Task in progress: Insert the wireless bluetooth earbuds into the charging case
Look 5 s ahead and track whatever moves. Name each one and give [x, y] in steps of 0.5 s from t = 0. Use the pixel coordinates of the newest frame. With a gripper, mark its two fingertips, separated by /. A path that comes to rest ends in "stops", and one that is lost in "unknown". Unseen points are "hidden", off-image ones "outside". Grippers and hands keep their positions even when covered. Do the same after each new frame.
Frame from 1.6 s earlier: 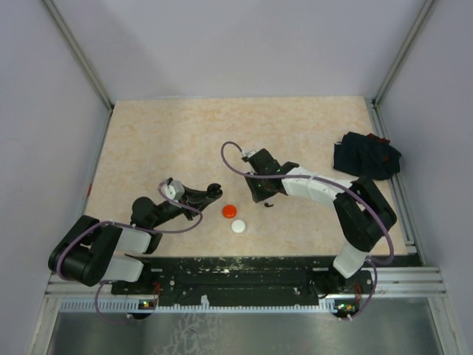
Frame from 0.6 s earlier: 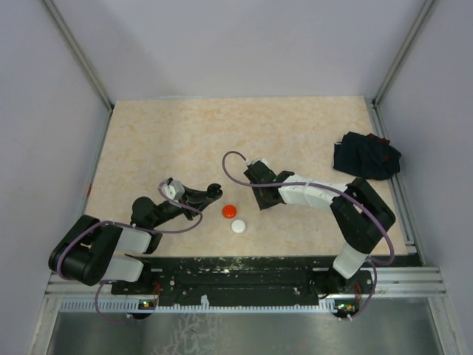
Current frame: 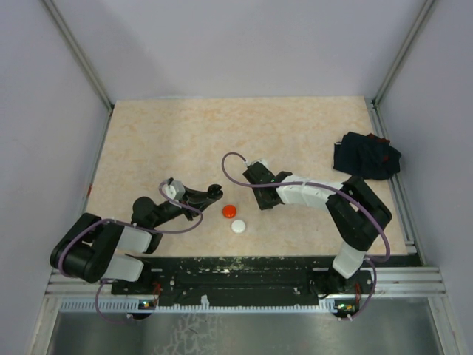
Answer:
black charging case: [215, 192] [216, 186] [217, 177] [219, 169] stops
robot's left gripper: [213, 195]/[215, 198] [214, 195]/[216, 198] [216, 179]/[218, 183] [218, 170]/[219, 175] stops
robot's right gripper: [265, 205]/[268, 204] [256, 194]/[259, 193] [235, 167]/[238, 166] [222, 165]/[224, 162] [215, 166]/[217, 164] [213, 169]/[215, 167] [212, 169]/[214, 167] [214, 168]/[215, 167] [215, 168]/[217, 166] [217, 167]/[219, 166] [222, 166]/[224, 165]

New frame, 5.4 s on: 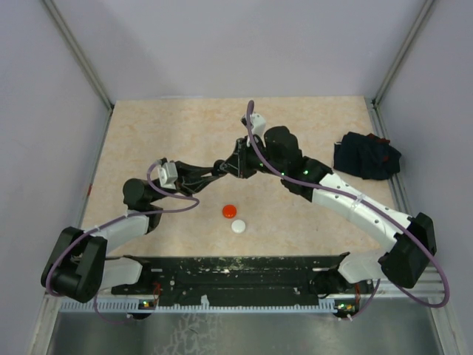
black charging case: [220, 168] [220, 168] [220, 169] [220, 174] [222, 175] [223, 173] [223, 174] [223, 175] [222, 175] [224, 176] [227, 181]
robot's left gripper: [217, 170]/[219, 175] [218, 171]/[219, 175] [219, 174]/[220, 178] [221, 179]/[222, 184] [221, 179]/[222, 183] [220, 175]/[221, 180] [220, 176]/[221, 180] [221, 176]/[222, 180] [221, 176]/[222, 180] [221, 177]/[222, 181] [224, 183]/[224, 187]
robot's right gripper: [222, 166]/[224, 165] [219, 168]/[222, 165] [217, 172]/[221, 167] [213, 177]/[216, 169] [216, 173]/[220, 165] [225, 181]/[231, 171] [223, 183]/[229, 173] [222, 186]/[228, 177] [218, 189]/[223, 179] [215, 184]/[221, 175] [228, 169]/[236, 157]

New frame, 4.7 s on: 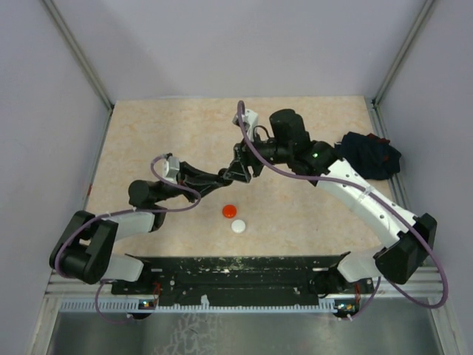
black charging case: [225, 177] [228, 185] [228, 185] [226, 185] [223, 184] [215, 204] [214, 221] [217, 222] stops
robot's left gripper: [222, 179]/[223, 183] [224, 184]/[224, 188] [224, 185]/[224, 188] [223, 180]/[223, 184] [220, 183]/[221, 185] [211, 207]/[213, 207] [212, 223]/[216, 221] [206, 216]/[220, 213] [167, 183]/[189, 180] [137, 188]/[161, 186] [137, 194]/[158, 192]
robot's right gripper: [224, 175]/[230, 165] [224, 176]/[230, 164] [223, 185]/[227, 176] [227, 190]/[229, 179] [237, 187]/[243, 176] [255, 183]/[265, 173] [265, 184]/[277, 174] [275, 182]/[293, 173] [297, 180]/[324, 174] [313, 185]/[341, 183] [312, 186]/[341, 183]

